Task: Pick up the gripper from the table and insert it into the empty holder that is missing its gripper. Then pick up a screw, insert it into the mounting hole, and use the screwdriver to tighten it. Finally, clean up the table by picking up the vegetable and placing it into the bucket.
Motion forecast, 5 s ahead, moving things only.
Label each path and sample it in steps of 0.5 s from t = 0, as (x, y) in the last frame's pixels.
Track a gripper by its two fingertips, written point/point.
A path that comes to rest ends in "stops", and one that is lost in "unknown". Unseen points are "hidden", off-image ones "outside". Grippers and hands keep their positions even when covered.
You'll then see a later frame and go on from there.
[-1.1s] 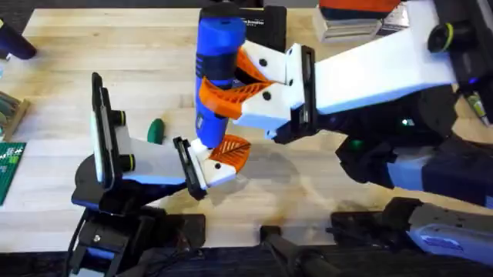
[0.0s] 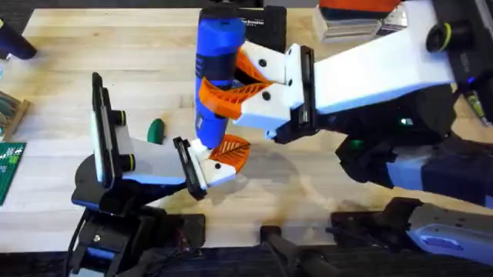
blue cordless screwdriver: (216, 80) (225, 71) (232, 54) (313, 57) (326, 66) (330, 68) stops
left gripper: (250, 142)/(251, 145) (250, 142)/(251, 145) (250, 142)/(251, 145) (250, 142)/(251, 145) (250, 142)/(251, 145) (243, 133)/(253, 146) (236, 121)/(255, 148) (217, 106)/(249, 138) (166, 95)/(217, 100) (153, 130)/(200, 120) (139, 145)/(179, 128)
right gripper: (202, 82)/(223, 48) (209, 75)/(233, 44) (219, 56)/(240, 27) (300, 69)/(315, 46) (318, 77)/(321, 57) (320, 82)/(335, 60) (318, 86)/(351, 62) (313, 91)/(359, 65) (299, 99)/(334, 76) (291, 108)/(319, 86) (285, 106)/(314, 84)

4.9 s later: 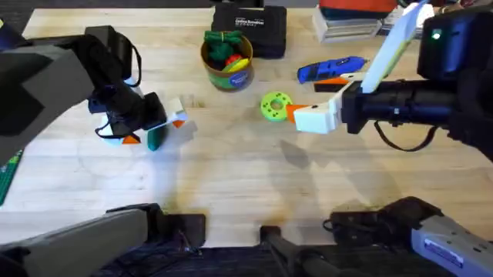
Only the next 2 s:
green toy cucumber: (156, 135) (156, 135) (156, 126) (195, 78) (219, 48)
left gripper: (139, 143)/(180, 127) (142, 150)/(178, 135) (150, 138)/(166, 134) (188, 85)/(206, 80) (211, 53)/(230, 48)

